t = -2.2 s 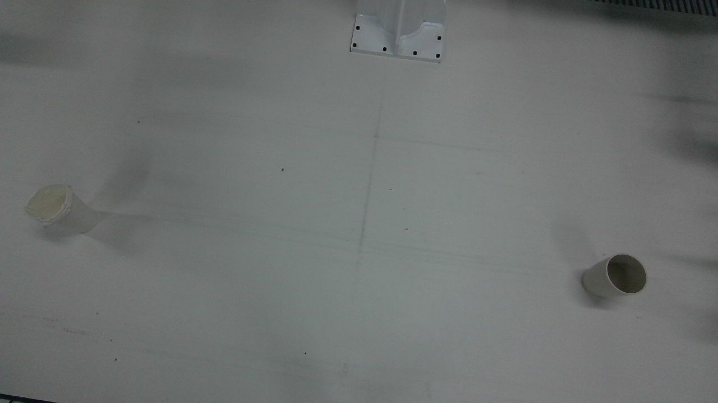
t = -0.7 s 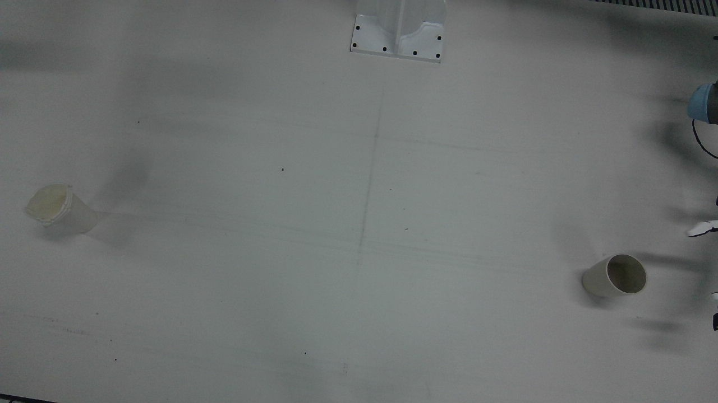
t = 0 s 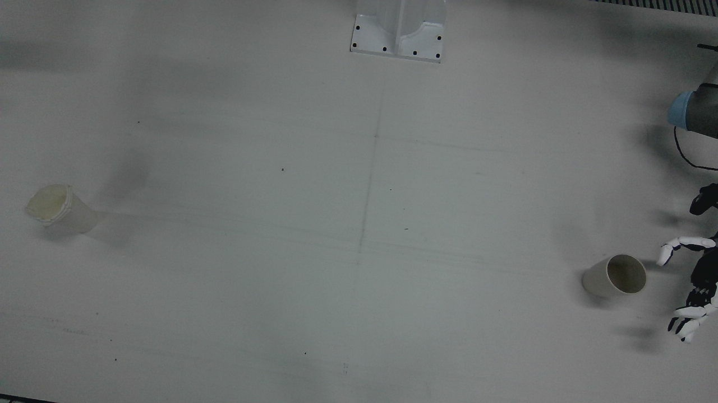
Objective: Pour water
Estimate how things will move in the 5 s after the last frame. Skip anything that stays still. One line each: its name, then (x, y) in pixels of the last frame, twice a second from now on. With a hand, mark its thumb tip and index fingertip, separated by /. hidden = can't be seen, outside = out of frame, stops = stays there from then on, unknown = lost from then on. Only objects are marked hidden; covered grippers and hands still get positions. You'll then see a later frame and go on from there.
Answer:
beige cup: (615, 275) (615, 275) (614, 276) (613, 277) (614, 275) (619, 270) (623, 267) (628, 267) (640, 263) (655, 259) (670, 254)
left robot hand: outside outside outside outside outside outside outside (35, 148)/(0, 217) (48, 157)/(18, 216) (68, 171)/(45, 215) (87, 186)/(72, 213)
right robot hand: (660, 263)/(673, 315) (634, 232)/(652, 316) (617, 237)/(631, 310) (602, 250)/(609, 303) (594, 255)/(601, 295) (595, 251)/(611, 285) (599, 249)/(618, 282) (604, 249)/(623, 284) (617, 246)/(637, 281) (633, 241)/(655, 276) (649, 237)/(672, 272)

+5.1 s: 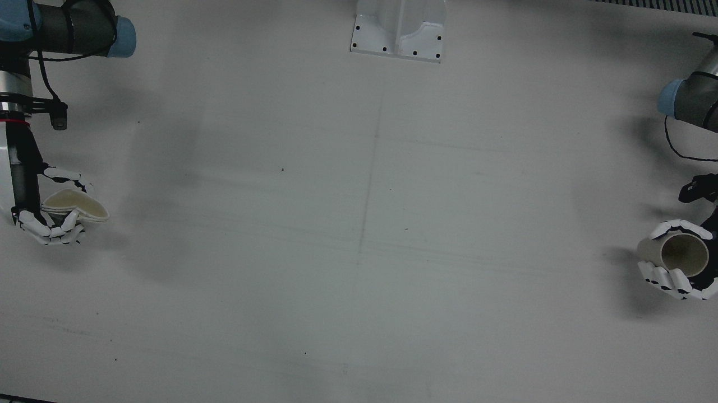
translucent white plastic cup: (74, 210) hidden hidden (189, 201) (382, 207) hidden hidden hidden hidden hidden (7, 194)
beige cup: (673, 253) (584, 245) (496, 234) (425, 205) (423, 204) (520, 227) (614, 249) (650, 251) (685, 253) (690, 256) (693, 259)
left robot hand: (91, 188)/(76, 213) outside outside (237, 200)/(184, 169) (396, 186)/(383, 188) outside outside outside outside outside outside
right robot hand: (652, 236)/(675, 271) (564, 224)/(579, 258) (476, 209)/(483, 244) (408, 179)/(409, 214) (405, 178)/(407, 215) (501, 204)/(512, 239) (594, 229)/(614, 262) (630, 232)/(652, 266) (666, 236)/(691, 270) (674, 240)/(691, 288) (681, 243)/(689, 306)

